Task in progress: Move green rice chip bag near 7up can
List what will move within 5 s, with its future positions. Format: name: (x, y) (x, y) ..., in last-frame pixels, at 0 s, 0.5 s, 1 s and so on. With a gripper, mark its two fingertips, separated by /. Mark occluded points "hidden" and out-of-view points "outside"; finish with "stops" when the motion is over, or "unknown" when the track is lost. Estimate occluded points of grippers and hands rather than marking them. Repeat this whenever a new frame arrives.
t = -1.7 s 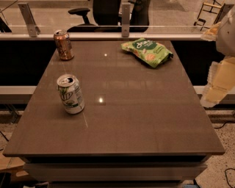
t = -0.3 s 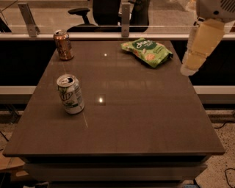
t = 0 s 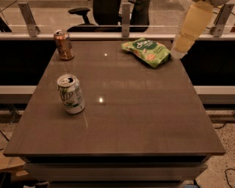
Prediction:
robot gripper: (176, 56)/(178, 27) (161, 38)/(166, 14) (148, 29)/(156, 8) (140, 26)/(150, 6) (139, 25)/(150, 6) (140, 32)/(153, 14) (141, 40)/(155, 22) (141, 47)/(157, 30) (142, 53)/(158, 36) (142, 58)/(158, 41) (143, 60)/(157, 45)

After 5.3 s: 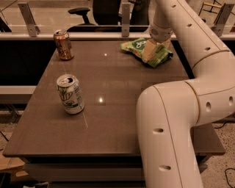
green rice chip bag: (148, 52) (149, 47) (150, 43) (151, 37) (152, 30) (154, 22) (156, 23) (162, 24) (166, 32) (168, 41) (165, 55)
robot gripper: (145, 61)/(156, 47) (147, 56)/(155, 45) (149, 51)/(154, 43) (150, 45)/(154, 39) (152, 38)/(156, 32) (154, 31)/(157, 24) (156, 33)/(160, 25) (162, 36)/(166, 28) (167, 44)/(170, 35) (171, 53)/(174, 44) (169, 66)/(171, 57)

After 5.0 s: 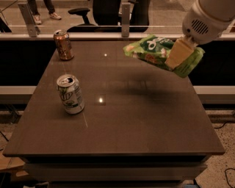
green rice chip bag: (165, 55) (155, 65) (144, 72) (139, 79) (136, 86) (134, 93) (129, 98) (124, 99) (124, 99) (124, 100) (123, 102)
robot gripper: (169, 66)/(171, 57) (161, 77)/(163, 68) (153, 85)/(155, 75) (150, 91)/(152, 81) (148, 98)/(150, 88) (146, 105)/(148, 95) (141, 109)/(143, 100) (137, 111)/(138, 101) (137, 111)/(138, 101) (137, 115)/(139, 99) (138, 126)/(141, 92)

